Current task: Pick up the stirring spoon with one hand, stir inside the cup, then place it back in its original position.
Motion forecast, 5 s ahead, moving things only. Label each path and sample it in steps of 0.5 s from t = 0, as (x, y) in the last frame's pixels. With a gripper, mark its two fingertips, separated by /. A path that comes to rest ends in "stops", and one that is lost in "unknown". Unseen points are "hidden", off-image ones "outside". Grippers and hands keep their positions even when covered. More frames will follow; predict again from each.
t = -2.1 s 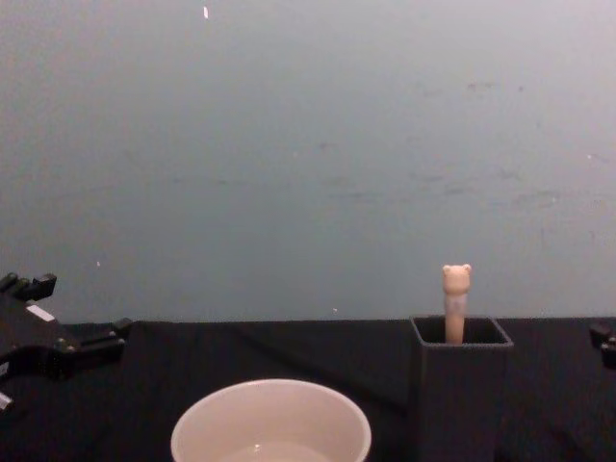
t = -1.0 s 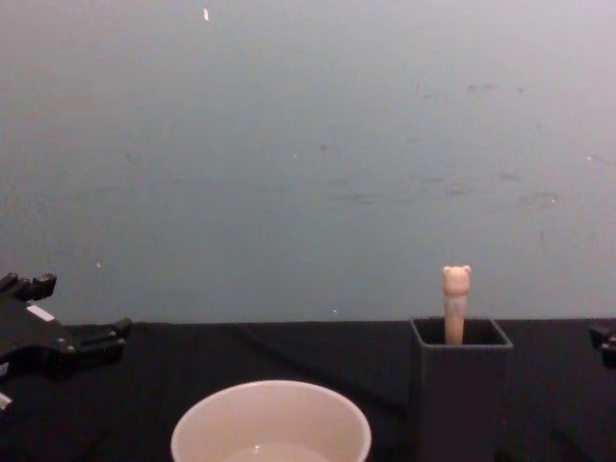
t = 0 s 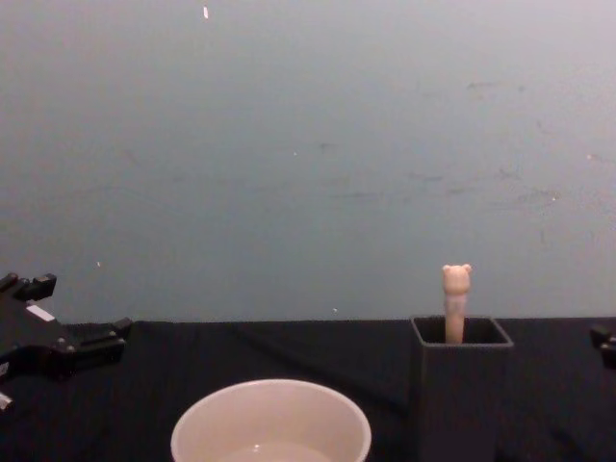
robot's right gripper: (601, 335)/outside (595, 323)/outside (559, 277)/outside (503, 276)/(547, 243) (453, 292)/(490, 257) (430, 300)/(464, 264) (420, 303)/(452, 268) (410, 308)/(444, 272) (412, 305)/(442, 273) (421, 296)/(435, 280) (427, 292)/(434, 284)

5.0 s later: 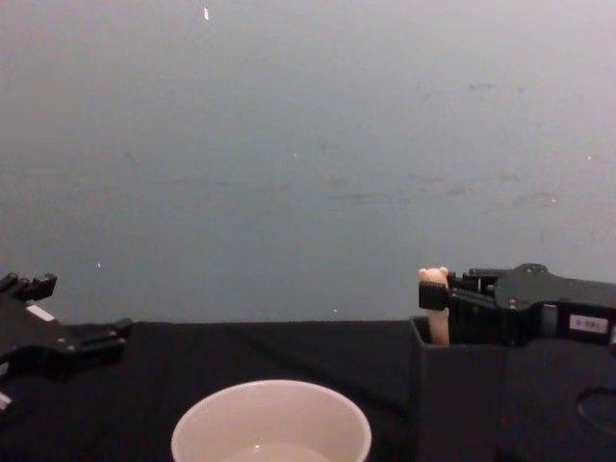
metal spoon with bear-head handle: (442, 368) (450, 335) (460, 294) (468, 225) (435, 185) (341, 211) (284, 286) (273, 352) (286, 367) (306, 370) (302, 386)
robot's right gripper: (427, 292)/(434, 284) (429, 285)/(437, 277) (453, 210)/(463, 204) (476, 136)/(487, 132) (447, 90)/(459, 88) (330, 116)/(342, 113) (276, 202)/(289, 197) (265, 273)/(278, 266) (266, 300)/(279, 292) (300, 286)/(312, 279) (297, 300)/(309, 292)

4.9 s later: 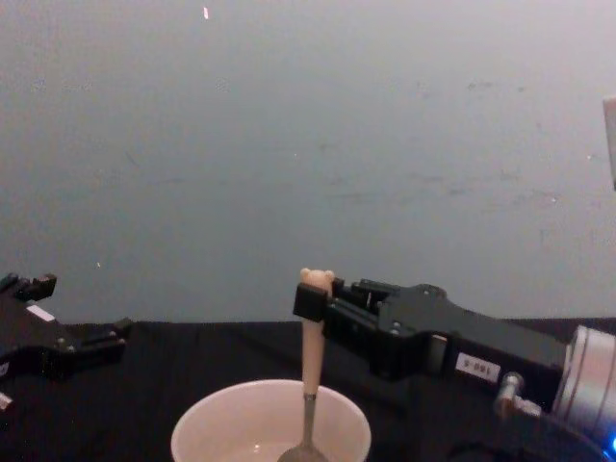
metal spoon with bear-head handle: (311, 384) (268, 392) (282, 381) (310, 365) (307, 396) (259, 398) (267, 368) (304, 369) (305, 396) (281, 382) (270, 371)
robot's right gripper: (307, 297)/(319, 289) (256, 314)/(269, 306) (261, 285)/(274, 278) (303, 279)/(316, 273) (303, 306)/(316, 299) (253, 312)/(267, 304) (257, 283)/(271, 276) (297, 286)/(310, 279) (298, 307)/(311, 299) (241, 314)/(255, 306) (261, 285)/(274, 278)

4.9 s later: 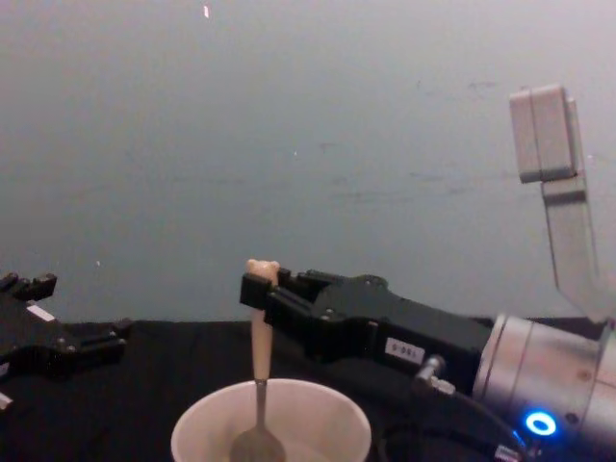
metal spoon with bear-head handle: (261, 372) (307, 369) (305, 392) (257, 385) (273, 365) (293, 341) (332, 238) (385, 216) (441, 219) (474, 243) (471, 299)
robot's right gripper: (252, 287)/(266, 280) (300, 284)/(312, 278) (301, 302)/(314, 295) (242, 302)/(256, 293) (264, 278)/(278, 272) (287, 267)/(300, 261) (326, 150)/(340, 146) (425, 81)/(438, 78) (479, 99)/(492, 95) (479, 151)/(492, 148) (474, 234)/(488, 231)

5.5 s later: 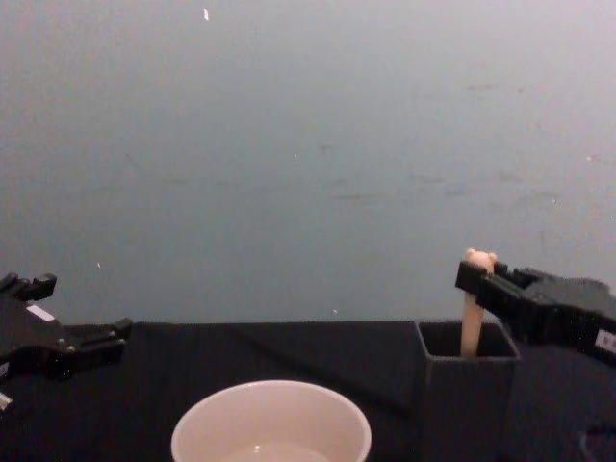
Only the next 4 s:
metal spoon with bear-head handle: (469, 355) (464, 376) (461, 373) (464, 370) (470, 370) stops
robot's right gripper: (468, 277)/(483, 274) (463, 304)/(478, 301) (458, 307)/(479, 302) (440, 308)/(492, 296) (442, 245)/(509, 231) (536, 209)/(614, 192) (518, 367)/(590, 342) stops

